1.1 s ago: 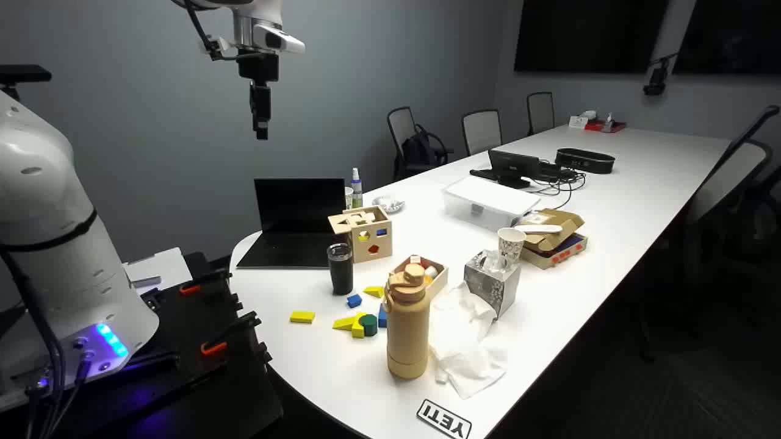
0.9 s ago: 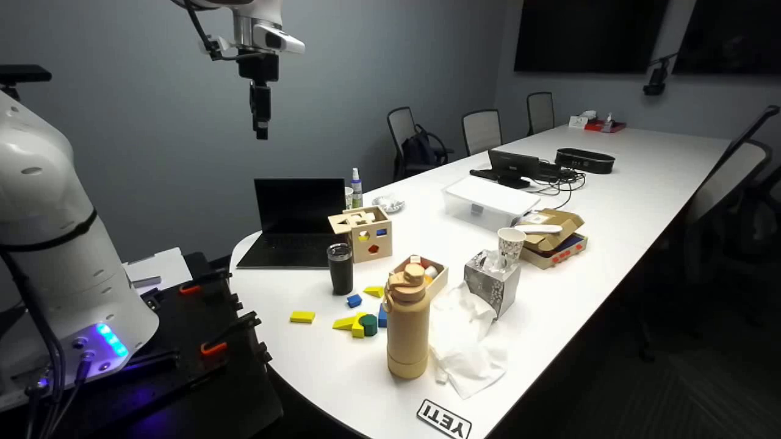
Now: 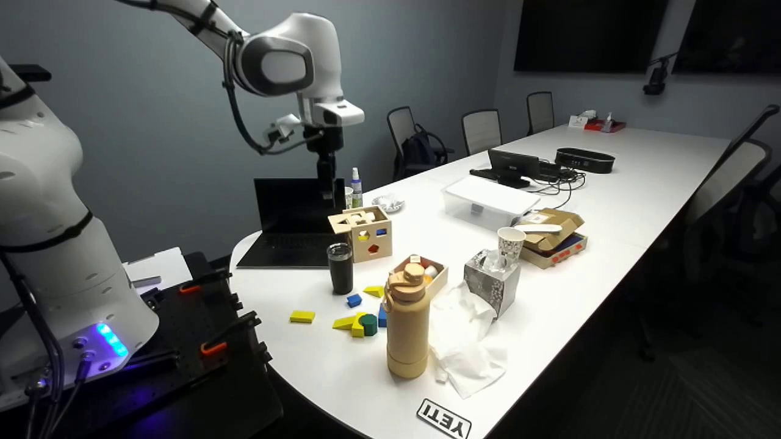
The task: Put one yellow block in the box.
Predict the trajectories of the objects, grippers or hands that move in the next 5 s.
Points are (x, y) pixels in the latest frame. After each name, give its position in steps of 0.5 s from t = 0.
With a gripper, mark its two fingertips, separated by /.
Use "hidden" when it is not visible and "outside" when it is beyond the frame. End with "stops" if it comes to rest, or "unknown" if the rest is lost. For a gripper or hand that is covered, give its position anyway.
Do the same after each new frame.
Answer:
yellow wedge block: (349, 322) (349, 322) (349, 322) (349, 322) (349, 322) (349, 322) (349, 322) (355, 312) (382, 267) (396, 260) (409, 253)
gripper: (331, 206)/(332, 192) (327, 275)/(336, 255) (311, 311)/(326, 290) (322, 322)/(337, 301) (343, 327)/(353, 306) (339, 335)/(349, 313) (342, 333)/(348, 321) (352, 323)/(355, 315) (382, 274)/(384, 267) (408, 246)/(407, 239) (417, 248)/(416, 242)

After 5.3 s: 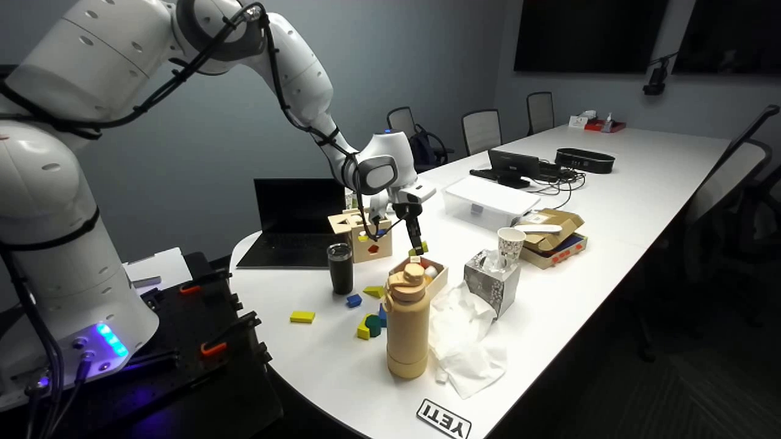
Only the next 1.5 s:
yellow wedge block: (419, 249) (424, 263) stops
gripper: (421, 253)/(420, 247) (426, 253)/(423, 240) (425, 234)/(421, 219) (396, 192)/(390, 182)

